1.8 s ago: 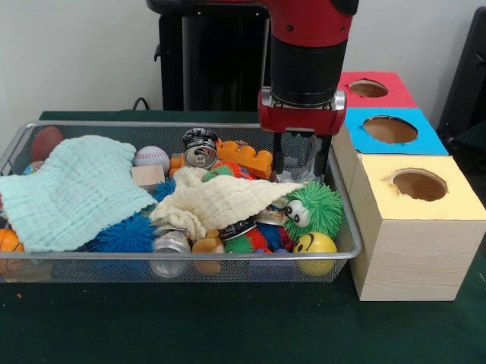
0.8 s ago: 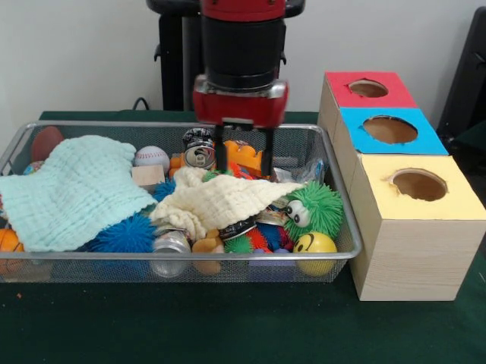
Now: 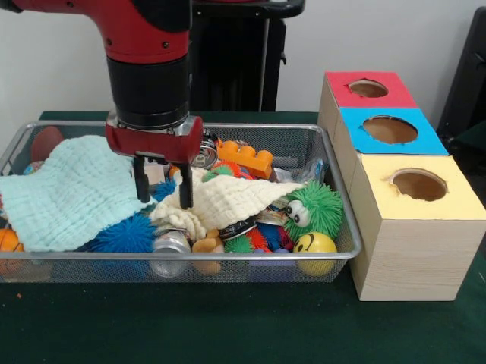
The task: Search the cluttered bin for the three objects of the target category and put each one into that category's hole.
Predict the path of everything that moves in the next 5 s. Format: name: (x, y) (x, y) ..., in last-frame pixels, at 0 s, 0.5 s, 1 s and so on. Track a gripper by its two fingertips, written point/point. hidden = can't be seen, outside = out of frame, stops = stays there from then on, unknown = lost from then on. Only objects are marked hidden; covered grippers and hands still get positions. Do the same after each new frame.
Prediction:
gripper: (177, 208)/(146, 203) (206, 204)/(174, 201) (220, 212)/(187, 209) (233, 221)/(200, 219) (237, 227)/(206, 225) (241, 240)/(211, 238) (241, 243)/(212, 241) (214, 242)/(185, 239) (206, 244)/(178, 241) (220, 256)/(191, 253) (207, 256)/(205, 255)

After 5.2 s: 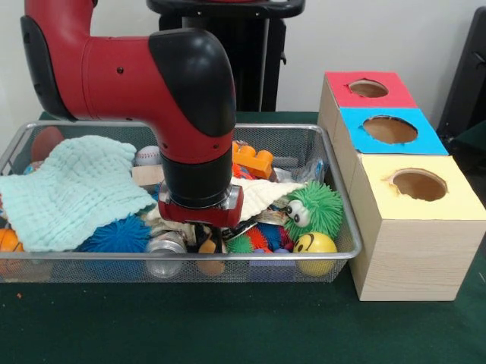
brown plush toy: (211, 254) (211, 251) (228, 200) (252, 140) (272, 141) (291, 136) (308, 114) (327, 86) (342, 73) (353, 65) (358, 60)
crushed black can: (238, 227) (238, 224) (246, 216) (244, 221) stops
gripper: (206, 256)/(206, 256) (206, 253)/(206, 253) (219, 203)/(219, 203) (244, 133)/(244, 133) (267, 135)/(267, 135) (286, 139)/(286, 139) (305, 111)/(305, 111) (323, 84)/(323, 84) (338, 71)/(338, 71) (350, 63)/(350, 63) (355, 59)/(355, 59)

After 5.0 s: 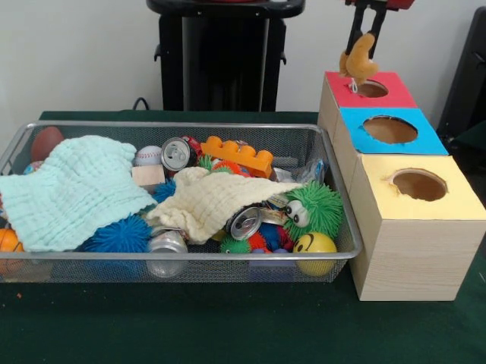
brown plush toy: (358, 60) (355, 69) (355, 65) (375, 56) (376, 53) (374, 52) (369, 49) (360, 46) (357, 53) (355, 64) (364, 67)
gripper: (355, 59)/(355, 59) (353, 67)/(353, 67) (350, 65)/(350, 65) (371, 56)/(371, 56) (373, 52)/(373, 52) (372, 51)/(372, 51) (368, 48)/(368, 48) (358, 44)/(358, 44) (356, 50)/(356, 50) (353, 62)/(353, 62) (363, 67)/(363, 67)

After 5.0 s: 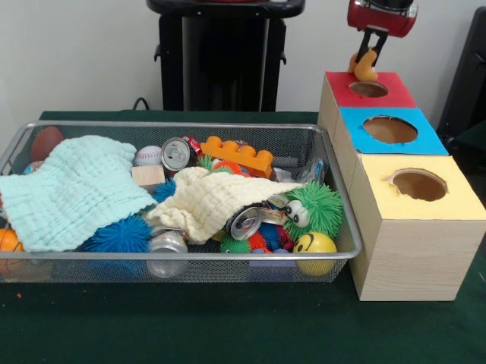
brown plush toy: (364, 67) (369, 76) (373, 81) stops
gripper: (363, 67)/(363, 67) (368, 75)/(368, 75) (371, 81)/(371, 81) (383, 83)/(359, 78) (383, 83)/(359, 78) (386, 81)/(362, 76) (392, 56)/(365, 50) (382, 72)/(354, 66) (378, 90)/(350, 84) (395, 88)/(368, 83) (384, 94)/(358, 89)

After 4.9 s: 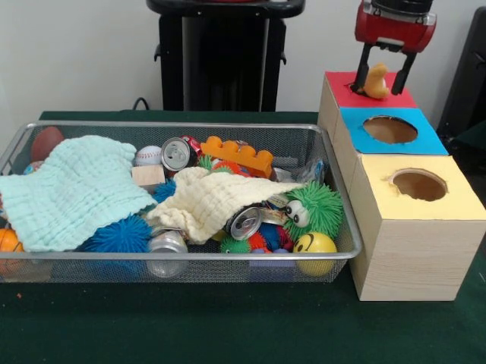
gripper: (388, 93)/(361, 88) (378, 95)/(352, 89) (378, 97)/(352, 92) (375, 95)/(351, 89) (374, 87)/(350, 81) (374, 88)/(349, 83) (377, 87)/(353, 82) (388, 80)/(364, 75) (381, 76)/(357, 71) (353, 96)/(329, 90) (360, 101)/(335, 95)

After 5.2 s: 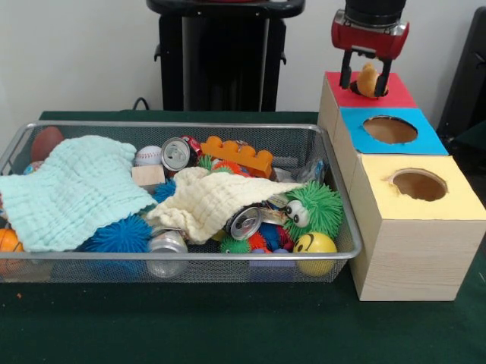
gripper: (371, 95)/(346, 89) (392, 81)/(366, 77) (385, 88)/(360, 83) (385, 78)/(360, 73) (380, 71)/(356, 66) (363, 83)/(339, 77) (358, 89)/(336, 83) (358, 90)/(336, 84) (358, 91)/(336, 84) (358, 92)/(336, 84) (388, 64)/(365, 57)

